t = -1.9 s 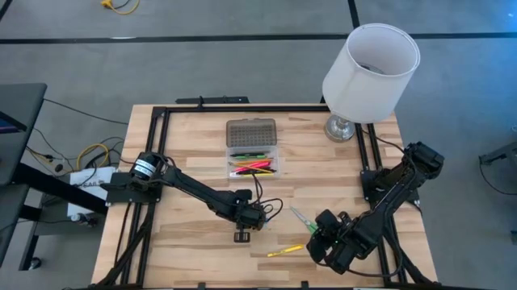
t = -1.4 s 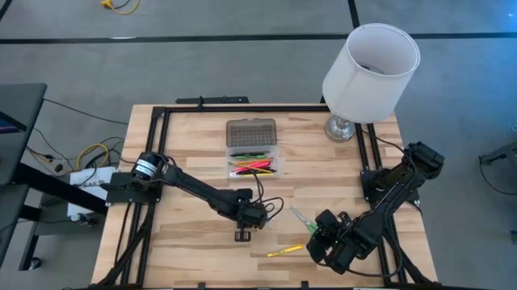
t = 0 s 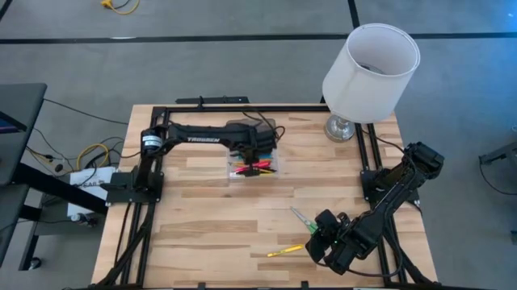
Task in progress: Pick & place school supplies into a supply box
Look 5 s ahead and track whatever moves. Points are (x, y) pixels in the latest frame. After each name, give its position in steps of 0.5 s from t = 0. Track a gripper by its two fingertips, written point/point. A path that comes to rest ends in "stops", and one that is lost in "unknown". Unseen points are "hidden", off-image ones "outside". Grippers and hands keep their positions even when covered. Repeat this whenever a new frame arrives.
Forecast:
robot's left gripper: (253, 155)/(254, 158) (251, 152)/(252, 158) (253, 159)/(254, 168) (235, 167)/(235, 178) (218, 170)/(220, 181) (211, 170)/(214, 181) stops
robot's right gripper: (312, 236)/(316, 232) (311, 236)/(316, 232) (312, 236)/(316, 232) (312, 240)/(315, 236) (319, 241)/(322, 236) (324, 238)/(328, 234) (322, 240)/(326, 235) (322, 241)/(327, 237) (322, 239)/(327, 235) (320, 237)/(324, 232) (318, 238)/(325, 231)

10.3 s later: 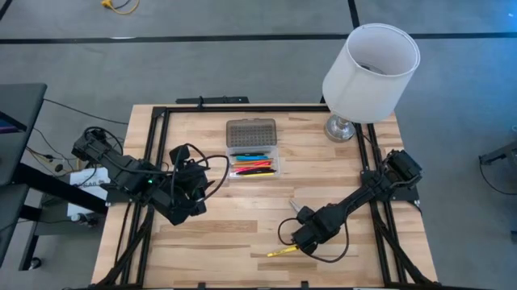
green-handled scissors: (305, 217) (298, 213) (288, 206) (271, 176) (262, 153) (259, 155) (255, 158) (253, 160) stops
robot's left gripper: (211, 169)/(214, 180) (210, 169)/(214, 180) (199, 170)/(204, 180) (194, 184)/(199, 195) (192, 187)/(197, 197) (193, 186)/(198, 196) (193, 186)/(198, 196) (193, 186)/(198, 196) (193, 186)/(198, 196) (195, 180)/(201, 190) (201, 178)/(206, 188)
robot's right gripper: (317, 233)/(319, 230) (311, 233)/(313, 229) (301, 218)/(302, 214) (287, 189)/(288, 185) (277, 165)/(278, 161) (268, 164)/(269, 160) (267, 163)/(267, 160) (266, 164)/(266, 159) (264, 166)/(265, 158) (270, 192)/(270, 183) (278, 229)/(278, 221)

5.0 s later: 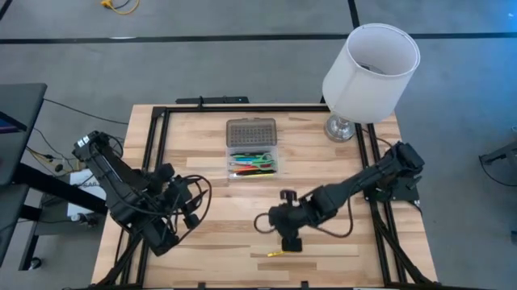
robot's right gripper: (278, 229)/(278, 221) (281, 253)/(280, 245) (282, 256)/(282, 248) (287, 256)/(286, 248) (283, 252)/(282, 245) (288, 250)/(287, 243) (289, 247)/(289, 244) stops

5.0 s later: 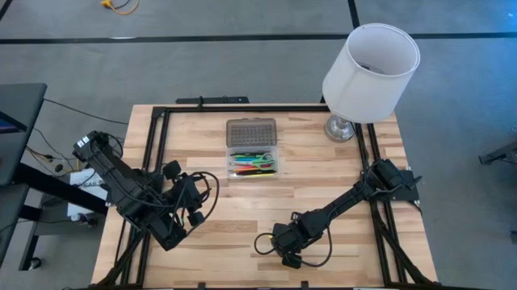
yellow marker: (285, 245) (285, 245) (285, 245) (285, 245) (285, 245) hidden (282, 195) (268, 168) (258, 153) (256, 157) (254, 159)
robot's right gripper: (292, 246)/(292, 243) (291, 246)/(291, 244) (290, 245)/(290, 242) (290, 244)/(290, 242) (290, 243)/(291, 242) (289, 229)/(289, 228) (280, 198)/(280, 196) (264, 166)/(264, 165) (261, 153)/(262, 152) (257, 158)/(257, 157) (256, 162)/(257, 160)

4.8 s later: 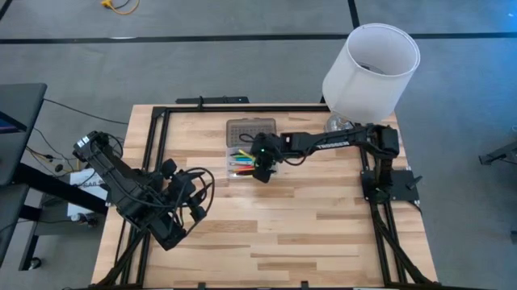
blue marker: (251, 159) (251, 159) (251, 159) (251, 159) (251, 159) (251, 159) (253, 166) (257, 184) (261, 202) (264, 209) (266, 209)
green-handled scissors: (253, 163) (253, 163) (253, 163) (253, 163) (253, 163) (253, 163) (255, 170) (259, 188) (263, 206) (267, 213) (268, 213)
clear plastic supply box with lid: (252, 149) (252, 149) (252, 149) (252, 149) (252, 149) (252, 149) (253, 156) (256, 173) (259, 191) (263, 197) (263, 197)
robot's left gripper: (205, 173)/(212, 182) (205, 172)/(212, 182) (207, 174)/(213, 184) (211, 164)/(218, 174) (208, 164)/(214, 172) (206, 167)/(212, 175) (206, 168)/(212, 176) (206, 167)/(212, 176) (206, 166)/(213, 175) (207, 163)/(213, 172) (209, 159)/(214, 168)
robot's right gripper: (256, 162)/(257, 160) (255, 166)/(257, 161) (248, 170)/(251, 162) (258, 161)/(261, 151) (246, 160)/(252, 154) (248, 158)/(253, 155) (250, 174)/(254, 170) (252, 188)/(256, 184) (266, 218)/(268, 212) (270, 218)/(273, 212) (273, 224)/(276, 219)

